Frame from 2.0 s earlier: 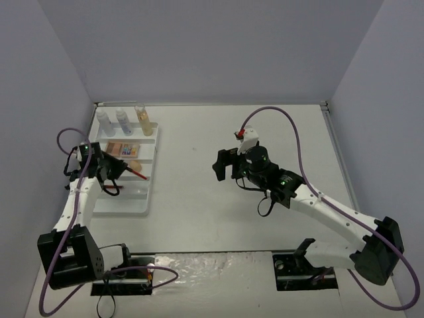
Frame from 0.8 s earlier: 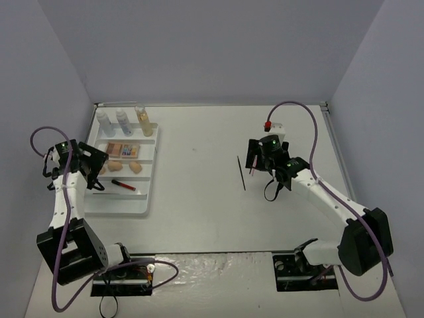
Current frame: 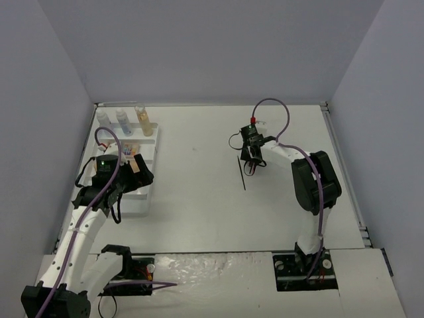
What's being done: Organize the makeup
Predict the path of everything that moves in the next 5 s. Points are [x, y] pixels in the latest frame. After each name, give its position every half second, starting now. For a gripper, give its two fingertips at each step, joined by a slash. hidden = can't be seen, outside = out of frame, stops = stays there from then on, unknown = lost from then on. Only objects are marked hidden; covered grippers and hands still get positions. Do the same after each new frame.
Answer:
dark red lip gloss with black cap: [254, 165] [254, 165] [243, 162] [195, 149] [187, 152] [185, 152] [150, 162] [124, 177] [123, 181] [123, 181] hidden
robot's left gripper: [128, 182]/[151, 175] [128, 181]/[152, 174] [138, 179]/[159, 170] [166, 157]/[183, 146] [181, 152]/[191, 146] [187, 149]/[189, 147] [148, 157]/[150, 154] [115, 178]/[116, 174] [114, 188]/[117, 176] [106, 176]/[121, 158] [128, 172]/[149, 162]
robot's right gripper: [247, 158]/[253, 160] [248, 159]/[250, 159] [234, 151]/[237, 151] [197, 159]/[199, 158] [188, 161]/[190, 160] [186, 163]/[192, 160] [211, 158]/[232, 152] [224, 165]/[247, 158] [230, 168]/[252, 162] [238, 177]/[250, 175] [240, 179]/[247, 179]

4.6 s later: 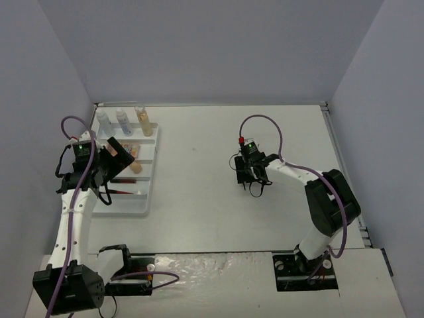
thin black makeup pencil: [241, 173] [235, 175] [228, 177] [194, 171] [187, 171] [173, 176] [132, 192] [130, 197] [128, 202] stops
robot's left gripper: [113, 173]/[132, 158] [133, 171]/[154, 163] [155, 170]/[176, 163] [175, 168]/[191, 160] [185, 160]/[186, 160] [171, 166]/[172, 164] [112, 194]/[112, 192] [113, 206]/[114, 198] [102, 187]/[114, 167] [123, 179]/[147, 171] [122, 177]/[147, 171]
robot's right gripper: [241, 180]/[251, 178] [239, 177]/[244, 176] [225, 180]/[226, 179] [193, 170]/[194, 170] [187, 171]/[188, 171] [190, 173]/[207, 166] [217, 172]/[238, 168] [220, 173]/[242, 169] [243, 170]/[262, 170] [255, 167]/[263, 168] [255, 166]/[260, 167]

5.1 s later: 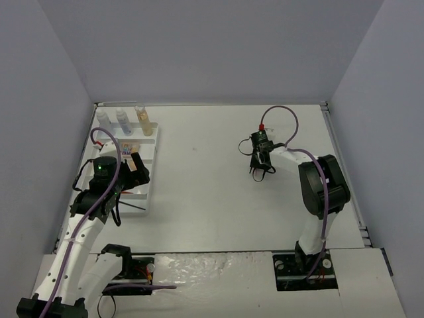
thin pink makeup brush: [256, 164] hidden hidden [203, 166] [195, 166] [166, 173] [129, 205] [128, 206] stops
thin dark eyeliner brush: [254, 159] [254, 159] [254, 159] [254, 159] [254, 159] [254, 159] hidden hidden hidden [251, 160] [228, 168]
robot's left gripper: [122, 177]/[147, 171] [131, 177]/[154, 170] [170, 167]/[189, 160] [193, 157]/[205, 153] [199, 158]/[201, 157] [159, 164]/[161, 163] [113, 202]/[113, 199] [111, 208]/[115, 188] [107, 176]/[129, 161] [127, 173]/[150, 165] [156, 166]/[178, 160]
robot's right gripper: [256, 166]/[260, 167] [265, 169]/[266, 169] [223, 162]/[225, 162] [200, 167]/[201, 166] [199, 167]/[200, 166] [198, 171]/[218, 163] [222, 168]/[244, 164] [233, 165]/[255, 164] [245, 162]/[259, 165] [253, 160]/[254, 160] [228, 171]/[229, 171]

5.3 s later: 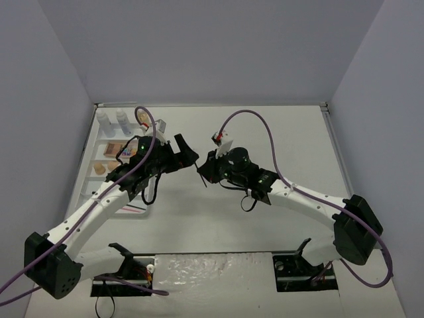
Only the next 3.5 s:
thin dark eyeliner brush: [197, 167] [194, 165] [190, 168] [139, 192] [128, 204] stops
robot's left gripper: [177, 161]/[197, 154] [192, 154]/[196, 152] [189, 157]/[191, 156] [127, 186]/[128, 184] [110, 202]/[110, 200] [104, 209]/[110, 186] [81, 171]/[106, 154] [60, 187]/[96, 179]
robot's right gripper: [199, 169]/[200, 168] [194, 169]/[195, 168] [189, 173]/[203, 165] [216, 164]/[238, 157] [222, 169]/[244, 162] [224, 169]/[247, 163] [245, 148]/[273, 142] [283, 142]/[316, 138]

